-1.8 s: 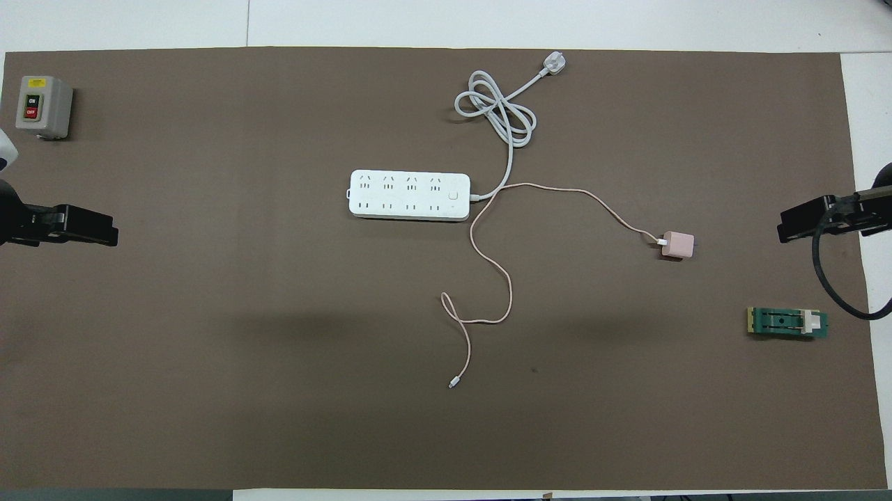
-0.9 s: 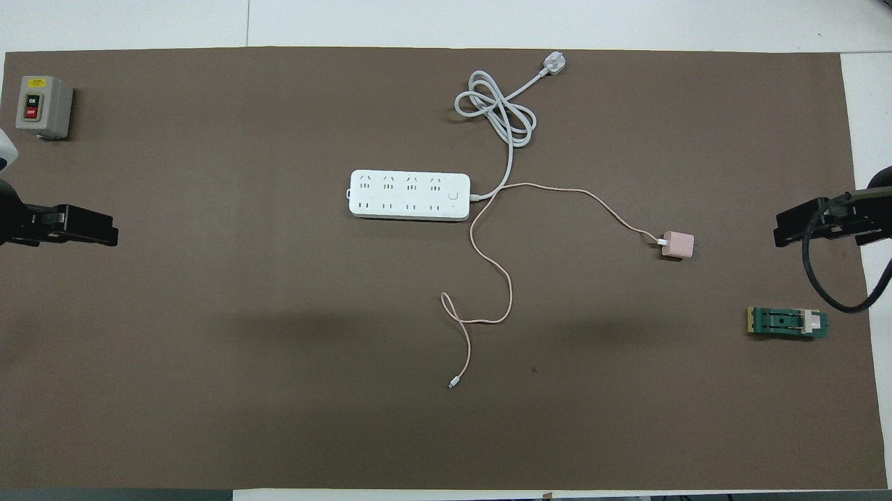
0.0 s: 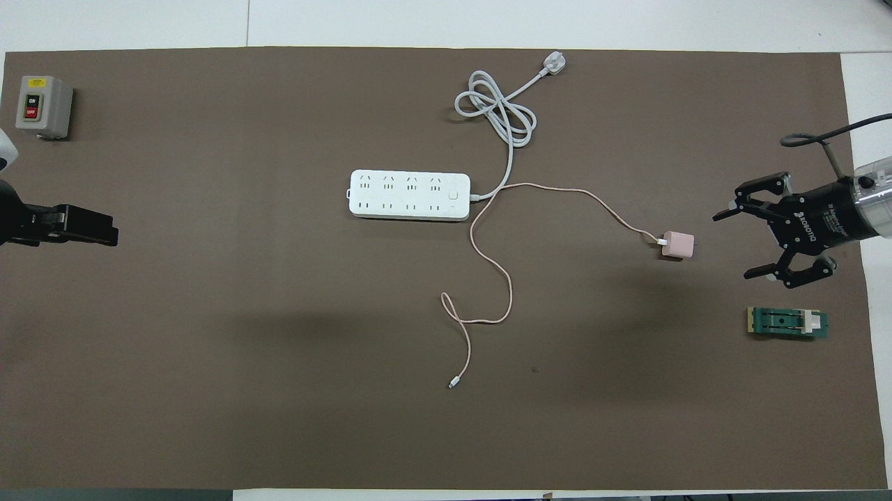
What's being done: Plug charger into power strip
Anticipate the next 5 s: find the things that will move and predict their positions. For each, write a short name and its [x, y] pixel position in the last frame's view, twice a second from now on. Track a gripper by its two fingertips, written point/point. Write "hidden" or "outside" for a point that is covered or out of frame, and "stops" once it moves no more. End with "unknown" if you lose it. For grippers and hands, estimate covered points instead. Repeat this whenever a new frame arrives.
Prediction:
pink charger with cable: [677, 245] [677, 245] [677, 245] [677, 245] [676, 247] [675, 250] [663, 233] [638, 218] [525, 198] [433, 213] [399, 207]
robot's left gripper: [109, 237]/[35, 238] [109, 237]/[35, 238] [109, 237]/[35, 238] [110, 237]/[36, 237] [151, 241]/[89, 244] [212, 241]/[177, 251] [266, 226]/[253, 240] [296, 232]/[302, 249] [344, 238]/[357, 251] [367, 238]/[377, 248] [367, 224]/[375, 237]
robot's right gripper: [741, 271]/[713, 218] [707, 269]/[694, 217] [684, 270]/[673, 221] [689, 270]/[681, 222] [682, 273]/[674, 227] [673, 264]/[670, 239] [663, 251]/[659, 225] [619, 231]/[614, 202] [529, 216]/[524, 184] [436, 233]/[433, 200] [401, 227]/[402, 193]

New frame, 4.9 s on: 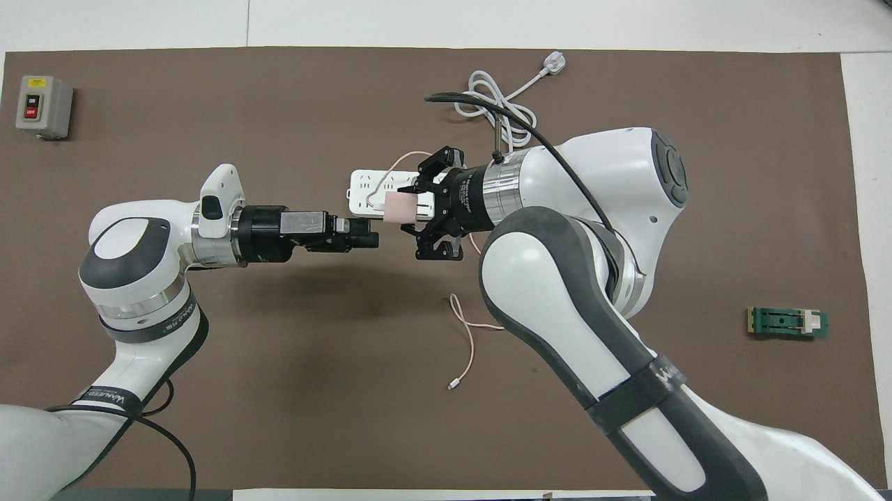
pink charger with cable: [400, 207] [393, 207] [390, 210] [389, 212] [389, 212] [389, 212] [378, 206] [325, 210] [268, 216] [209, 219] [181, 216]
robot's left gripper: [368, 225]/[376, 237] [367, 219]/[374, 232] [370, 195]/[376, 210] [376, 196]/[381, 211] [383, 200]/[387, 211] [391, 207]/[392, 211] [382, 202]/[384, 207] [325, 200]/[325, 206] [264, 213]/[258, 219] [210, 220]/[197, 225] [180, 208]/[164, 216]
robot's right gripper: [403, 228]/[404, 194] [396, 228]/[397, 194] [395, 230]/[394, 197] [393, 232]/[393, 198] [393, 232]/[393, 199] [393, 232]/[392, 199] [404, 238]/[404, 176] [473, 203]/[473, 137] [544, 208]/[522, 144] [638, 216]/[584, 183] [746, 217]/[679, 215]

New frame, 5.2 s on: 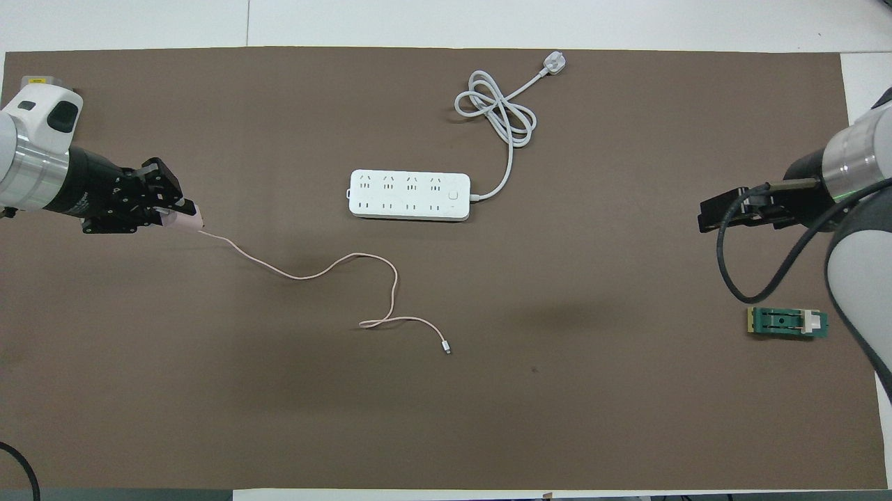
pink charger with cable: [181, 216] [209, 202] [229, 188] [338, 194] [346, 181] [351, 187] [357, 194] [360, 198] stops
robot's left gripper: [190, 208]/[174, 220] [217, 191]/[203, 206] [246, 181]/[242, 201] [340, 186]/[340, 205] [341, 171]/[342, 189] [348, 178]/[349, 195] [354, 185]/[354, 202] [356, 190]/[357, 207] stops
robot's right gripper: [774, 220]/[705, 223] [840, 213]/[764, 218] [859, 222]/[781, 230] stops

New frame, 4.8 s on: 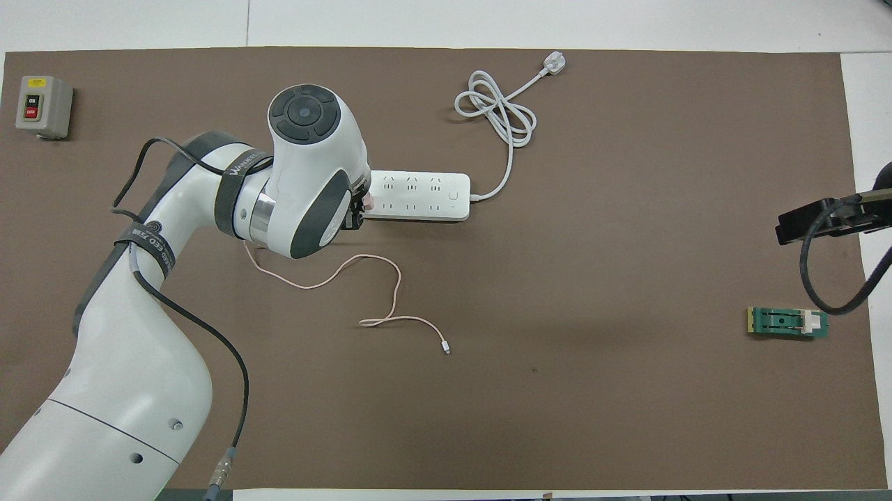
robot's left gripper: [358, 193]/[358, 209] [359, 194]/[359, 210] [359, 194]/[359, 211] [360, 196]/[360, 212] [360, 195]/[360, 212] [359, 171]/[358, 207] [325, 155]/[317, 199] [236, 145]/[214, 189] [138, 145]/[105, 182] [86, 166]/[42, 192] [74, 172]/[8, 195]

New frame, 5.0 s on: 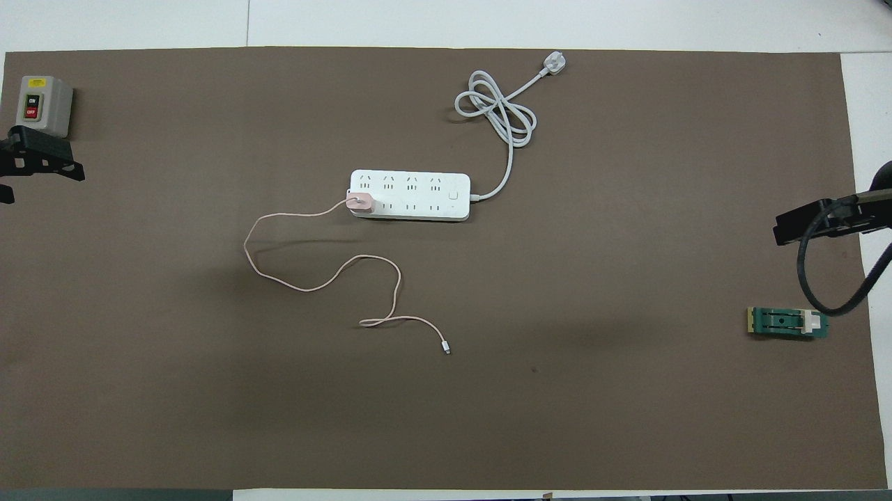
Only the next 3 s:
robot's left gripper: [73, 173]/[7, 194] [39, 192]/outside [24, 230]/outside [65, 235]/outside [92, 235]/[14, 243] [107, 230]/[31, 238] [106, 231]/[31, 238]

